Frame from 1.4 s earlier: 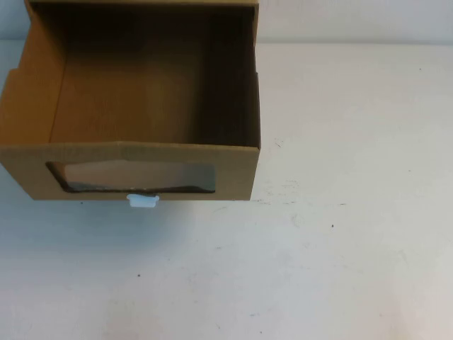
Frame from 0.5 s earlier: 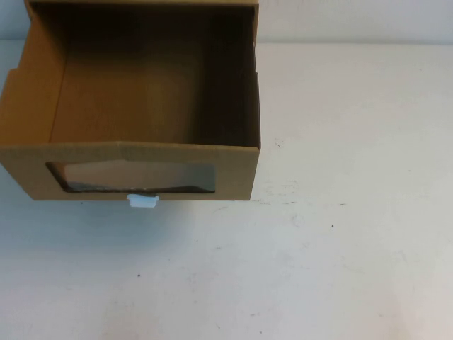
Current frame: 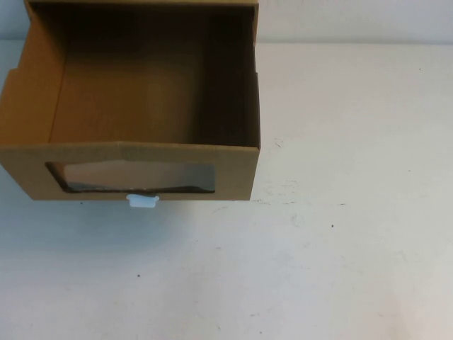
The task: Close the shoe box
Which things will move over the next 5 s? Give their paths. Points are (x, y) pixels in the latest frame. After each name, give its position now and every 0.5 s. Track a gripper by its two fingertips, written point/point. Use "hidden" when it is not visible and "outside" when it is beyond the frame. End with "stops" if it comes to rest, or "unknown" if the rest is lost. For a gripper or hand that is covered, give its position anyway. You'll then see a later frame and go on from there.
brown cardboard shoe box drawer: (133, 101) (133, 101) (133, 101) (133, 101) (133, 101) (133, 101) (133, 101) (133, 101) (133, 101) (133, 96) (135, 81)
right gripper: outside outside outside outside outside outside (408, 293)/(409, 280) (312, 259)/(308, 246) (167, 243)/(161, 230) (114, 212)/(106, 198) (113, 151)/(106, 138)

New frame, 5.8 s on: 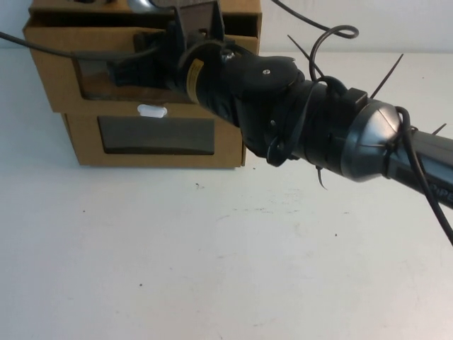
brown cardboard shoe box drawer: (143, 66) (146, 57) (147, 54) (144, 47) stops
right gripper: (115, 76)/(110, 67) (119, 72)/(115, 62) (123, 65)/(119, 55) (148, 16)/(147, 6) (289, 76)/(293, 64) (336, 147)/(342, 134) (329, 156)/(335, 142) (323, 163)/(329, 149) (423, 154)/(428, 144) outside outside

